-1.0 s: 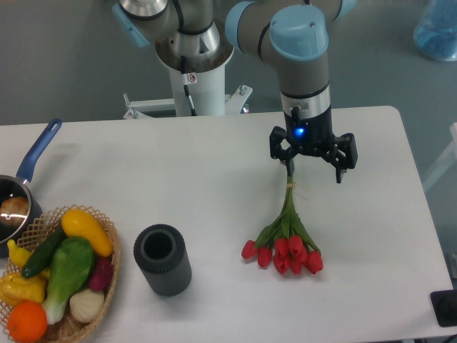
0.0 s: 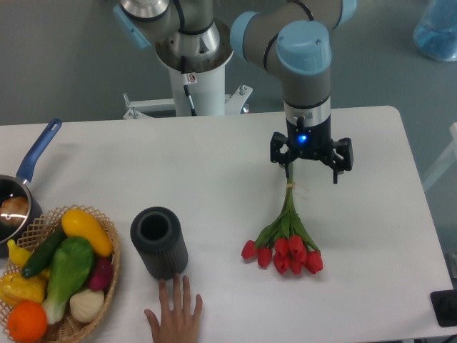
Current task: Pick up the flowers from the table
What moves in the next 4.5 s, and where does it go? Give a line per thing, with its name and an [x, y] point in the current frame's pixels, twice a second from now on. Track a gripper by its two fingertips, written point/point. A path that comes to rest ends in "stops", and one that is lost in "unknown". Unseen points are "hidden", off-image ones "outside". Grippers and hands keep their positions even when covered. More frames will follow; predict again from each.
bouquet of red tulips: [286, 237] [286, 237] [286, 237] [286, 237] [286, 237] [286, 237] [283, 238] [276, 240] [287, 247] [303, 256]
gripper: [334, 179]/[291, 174] [322, 185]/[284, 175] [323, 187]/[287, 178] [314, 194]/[279, 184] [313, 204]/[277, 193] [301, 201]/[269, 191] [294, 200]/[276, 195] [289, 200]/[283, 198] [292, 201]/[287, 200] [314, 208]/[308, 207]

